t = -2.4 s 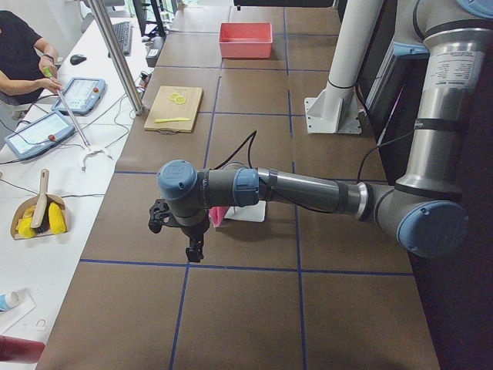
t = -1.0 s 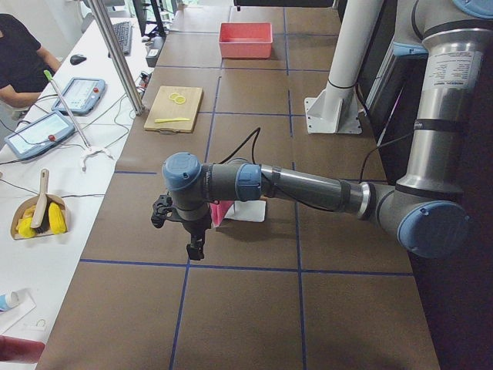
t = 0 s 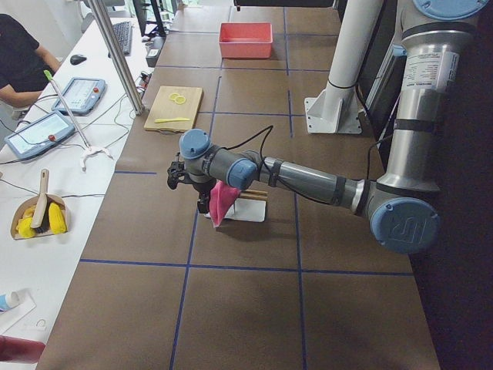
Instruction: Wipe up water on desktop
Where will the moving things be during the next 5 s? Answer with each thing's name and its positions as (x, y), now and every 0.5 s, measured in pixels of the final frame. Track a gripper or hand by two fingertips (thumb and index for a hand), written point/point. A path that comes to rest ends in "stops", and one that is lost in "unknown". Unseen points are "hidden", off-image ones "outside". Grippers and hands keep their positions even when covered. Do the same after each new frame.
pink cloth: (221, 201) (221, 201) (221, 201) (219, 198) (216, 192) (214, 180) (216, 145) (222, 117) (231, 104) (239, 91) (245, 84)
hand on the left: (36, 95)/(39, 98) (36, 95)/(39, 98) (36, 94)/(39, 97) (43, 79)/(48, 79) (54, 66)/(60, 65) (70, 59)/(79, 60) (75, 56)/(85, 57) stops
robot's left gripper: (208, 215)/(211, 192) (211, 203)/(213, 183) (216, 201)/(217, 184) (219, 199)/(220, 183) (220, 192)/(220, 190) (218, 179)/(219, 177) (214, 133)/(214, 131) (224, 101)/(224, 100) (233, 87)/(232, 86) (241, 79)/(240, 78) (246, 76)/(245, 75)
robot's right gripper: (239, 12)/(239, 7) (240, 12)/(239, 8) (240, 12)/(239, 8) (240, 13)/(239, 8) (240, 13)/(239, 9) (239, 14)/(238, 9) (236, 22)/(234, 18) (241, 41)/(238, 36) (248, 60)/(243, 55) (258, 76)/(251, 69) (257, 78)/(250, 70)

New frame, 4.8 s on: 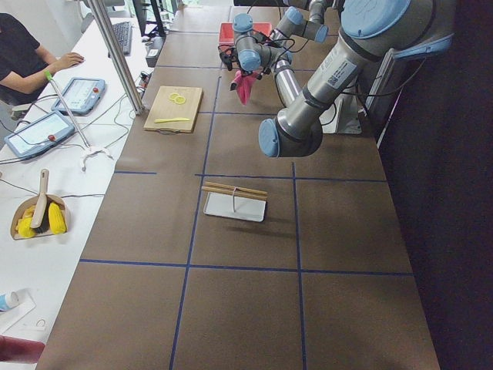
pink cloth: (243, 85) (247, 83) (248, 83) (249, 82) (249, 81) hidden hidden hidden hidden (252, 101) (252, 100)
robot's left gripper: (244, 77)/(243, 76) (249, 74)/(248, 73) (252, 73)/(251, 72) (252, 72)/(251, 71) (254, 71)/(249, 62) (244, 64)/(238, 52) (232, 75)/(227, 62) (222, 90)/(217, 77) (210, 104)/(208, 91) (204, 104)/(202, 90) (201, 107)/(198, 94)
robot's right gripper: (258, 78)/(251, 70) (255, 78)/(249, 70) (254, 79)/(248, 72) (251, 78)/(250, 76) (252, 78)/(251, 76) (252, 76)/(251, 75) (249, 71)/(249, 70) (250, 62)/(250, 60) (257, 74)/(257, 73) (256, 96)/(256, 94) (250, 82)/(250, 80)

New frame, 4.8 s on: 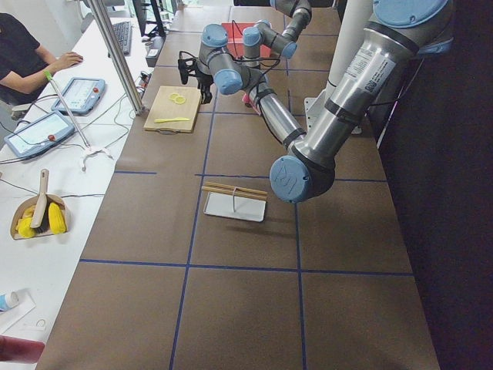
pink cloth: (252, 101) (252, 100) (251, 99) (251, 98) (252, 89) (252, 79) (253, 85) (253, 85) (251, 73) (249, 61) (247, 48)
robot's left gripper: (202, 104)/(199, 91) (200, 112)/(198, 98) (197, 131)/(196, 116) (195, 144)/(195, 129) (195, 146)/(195, 131) (195, 147)/(195, 131) (194, 148)/(194, 130) (194, 149)/(194, 129) stops
robot's right gripper: (253, 93)/(253, 91) (250, 70)/(250, 69) (252, 75)/(252, 73) (252, 96)/(253, 94) (251, 85)/(252, 84) (252, 71)/(252, 69) (256, 85)/(256, 83) (253, 93)/(254, 92) (253, 73)/(253, 71) (248, 37)/(248, 36) (250, 21)/(250, 19)

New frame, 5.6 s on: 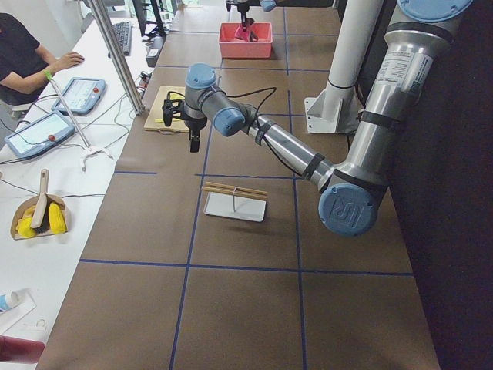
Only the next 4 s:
hand on the left: (75, 55)/(84, 58) (75, 55)/(85, 58) (75, 55)/(85, 58) (70, 54)/(79, 58) (57, 52)/(64, 56) (45, 50)/(50, 54) (43, 60)/(49, 65) (47, 76)/(54, 83) (46, 75)/(54, 83)
robot's left gripper: (193, 152)/(193, 132) (193, 150)/(193, 130) (190, 166)/(194, 146) (177, 209)/(188, 187) (189, 247)/(198, 220) (213, 263)/(219, 235) (222, 272)/(227, 244) (220, 270)/(226, 241) (219, 267)/(226, 239)
robot's right gripper: (245, 34)/(245, 32) (245, 36)/(244, 31) (240, 21)/(240, 15) (242, 6)/(241, 0) (244, 1)/outside stops

